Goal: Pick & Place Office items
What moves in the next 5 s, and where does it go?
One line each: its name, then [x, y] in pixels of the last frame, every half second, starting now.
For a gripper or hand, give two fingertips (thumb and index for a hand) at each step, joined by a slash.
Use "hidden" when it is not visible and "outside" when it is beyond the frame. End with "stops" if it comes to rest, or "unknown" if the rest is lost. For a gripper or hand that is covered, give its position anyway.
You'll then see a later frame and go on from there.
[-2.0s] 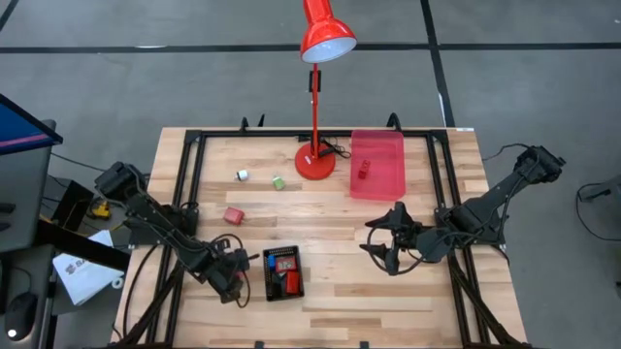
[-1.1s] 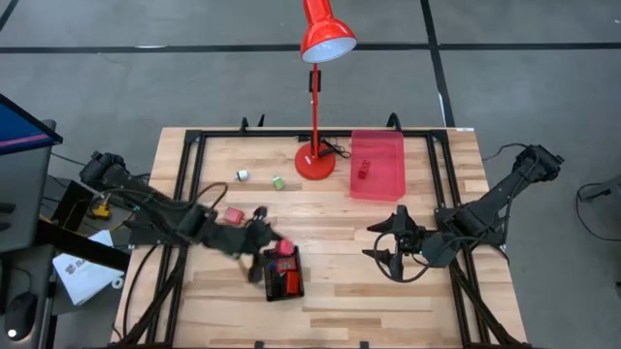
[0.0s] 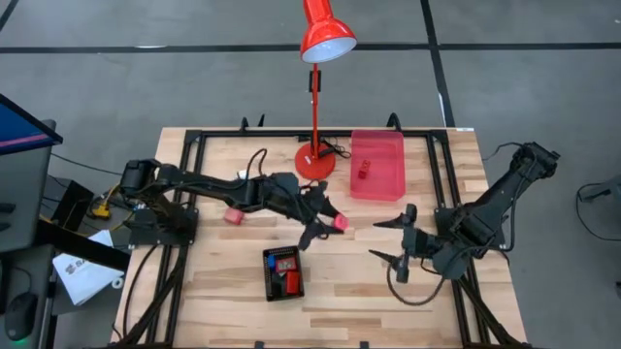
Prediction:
hot pink cube charger: [340, 222] [340, 232] stops
robot's left gripper: [347, 220]/[344, 230] [348, 238]/[343, 248] [350, 234]/[346, 243] stops
robot's right gripper: [370, 251]/[374, 226] [364, 259]/[370, 237] [356, 259]/[364, 236] [349, 254]/[356, 231] [344, 253]/[350, 229] [342, 245]/[348, 225] [348, 248]/[352, 232] [346, 246]/[351, 229] [343, 246]/[348, 228] [343, 247]/[348, 229] [344, 243]/[347, 234]

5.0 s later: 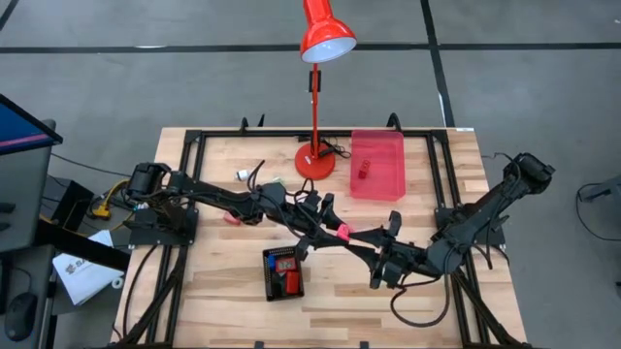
hot pink cube charger: [344, 233] [345, 231] [345, 234] [344, 235] [344, 236] [334, 252] [308, 291] [282, 331] [275, 341] stops
pink and white charger: hidden hidden [59, 295] [151, 270] [223, 281] [260, 295] [260, 295] [260, 295] [260, 295] hidden [260, 295]
gloved human hand: outside outside [51, 293]/[68, 302] [67, 280]/[82, 290] outside outside outside outside outside outside outside
robot's left gripper: [354, 234]/[350, 243] [354, 234]/[350, 243] [353, 237]/[349, 246] [353, 239]/[349, 247] [353, 239]/[349, 249] [349, 239]/[339, 259] [335, 238]/[327, 266] [323, 245]/[319, 272] [301, 265]/[297, 291] [281, 307]/[272, 334] [282, 333]/outside
robot's right gripper: [344, 243]/[347, 234] [343, 252]/[347, 234] [337, 248]/[343, 233] [341, 246]/[346, 233] [342, 243]/[346, 232] [350, 242]/[355, 232] [355, 239]/[359, 233] [360, 240]/[364, 233] [366, 249]/[371, 240] [378, 272]/[386, 257] [386, 283]/[394, 262]

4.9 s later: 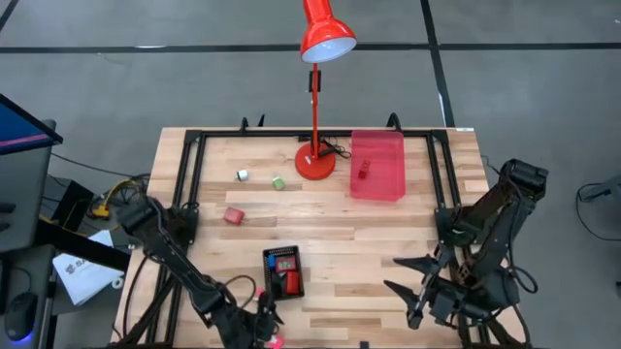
hot pink cube charger: [275, 341] [275, 341] [275, 341] [275, 341] [277, 342] [293, 332] [307, 311] [316, 293] [313, 298] stops
robot's left gripper: [283, 326]/outside [279, 342]/outside [283, 332]/outside [282, 335]/outside [282, 339]/outside [295, 341]/outside [314, 309]/[307, 319] [323, 293]/[317, 303] [322, 297]/[315, 307] stops
robot's right gripper: [385, 282]/[393, 262] [386, 284]/[394, 263] [386, 284]/[394, 263] [386, 284]/[394, 263] [386, 284]/[394, 264] [374, 296]/[380, 279] [359, 307]/[356, 290] [340, 308]/[336, 293] [324, 310]/[319, 296] [318, 307]/[313, 292] [316, 305]/[310, 292]

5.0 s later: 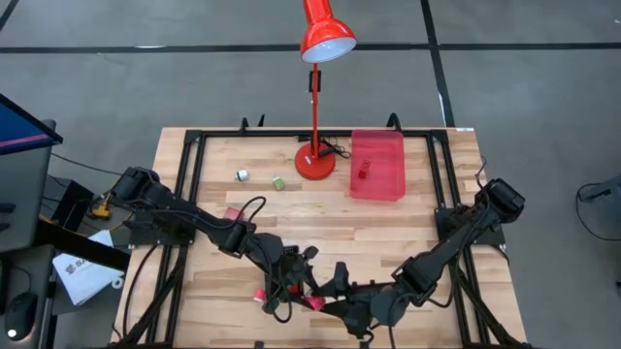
hot pink cube charger: [314, 301] [313, 301] [333, 268] [345, 249] hidden hidden hidden hidden hidden [378, 158] [378, 158]
robot's left gripper: [321, 300]/[315, 310] [322, 298]/[314, 310] [301, 254]/[297, 275] [292, 261]/[290, 281] [287, 248]/[285, 270] [285, 254]/[282, 276] [285, 254]/[282, 276] [281, 250]/[280, 271] [263, 278]/[262, 298] [250, 287]/[252, 304] [257, 286]/[262, 302]
robot's right gripper: [316, 305]/[310, 292] [316, 305]/[311, 295] [328, 297]/[326, 288] [350, 218]/[354, 207] [376, 159]/[385, 155] [380, 152]/[388, 150] [371, 156]/[380, 153] [367, 150]/[379, 145] [357, 170]/[366, 161] [362, 182]/[371, 171] [364, 184]/[373, 173]

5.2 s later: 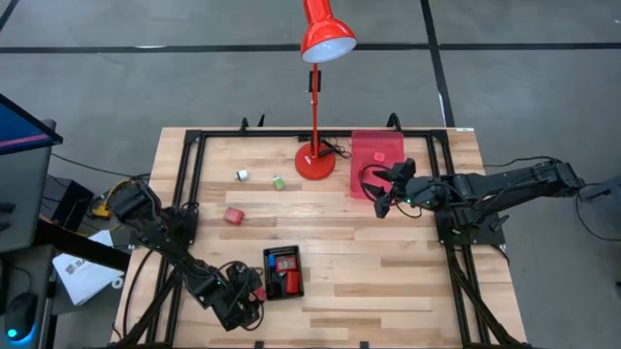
pink and white charger: [260, 295] [257, 289] [272, 283] [287, 278] [302, 269] [309, 264] [310, 265] [310, 267] [311, 272] [321, 273] [347, 249]
robot's left gripper: [259, 285]/[264, 300] [257, 281]/[261, 291] [251, 261]/[255, 272] [285, 276]/[280, 290] [312, 265]/[305, 278] [317, 261]/[310, 274] [317, 262]/[311, 275] [317, 262]/[311, 275] [317, 261]/[310, 276] [313, 248]/[305, 266] [276, 232]/[273, 251]
robot's right gripper: [364, 184]/[373, 173] [364, 191]/[372, 179] [363, 208]/[368, 194] [348, 249]/[346, 234] [340, 267]/[338, 250] [324, 274]/[321, 255] [309, 276]/[304, 258] [307, 274]/[303, 260] [308, 274]/[305, 265] [316, 280]/[313, 271] [344, 253]/[345, 243]

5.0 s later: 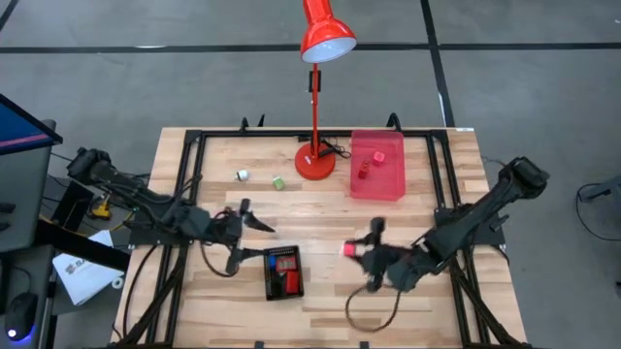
pink and white charger: [347, 249] hidden hidden hidden [380, 167] stops
salmon wall charger: [234, 216] [234, 216] [234, 216] [234, 216] [234, 216] [234, 216] [234, 216] [239, 217] [247, 217] [255, 218] [256, 218]
robot's left gripper: [276, 232]/[273, 251] [269, 226]/[266, 245] [269, 226]/[266, 245] [269, 228]/[266, 247] [267, 224]/[266, 242] [252, 217]/[256, 232] [236, 214]/[244, 230] [228, 198]/[247, 209] [226, 217]/[243, 220] [242, 216]/[257, 219] [249, 209]/[255, 225]
robot's right gripper: [344, 253]/[345, 243] [375, 172]/[382, 168] [385, 157]/[392, 157] [378, 163]/[387, 160] [361, 172]/[368, 164] [347, 216]/[350, 204] [349, 228]/[350, 215] [352, 241]/[352, 227] [360, 256]/[359, 241] stops

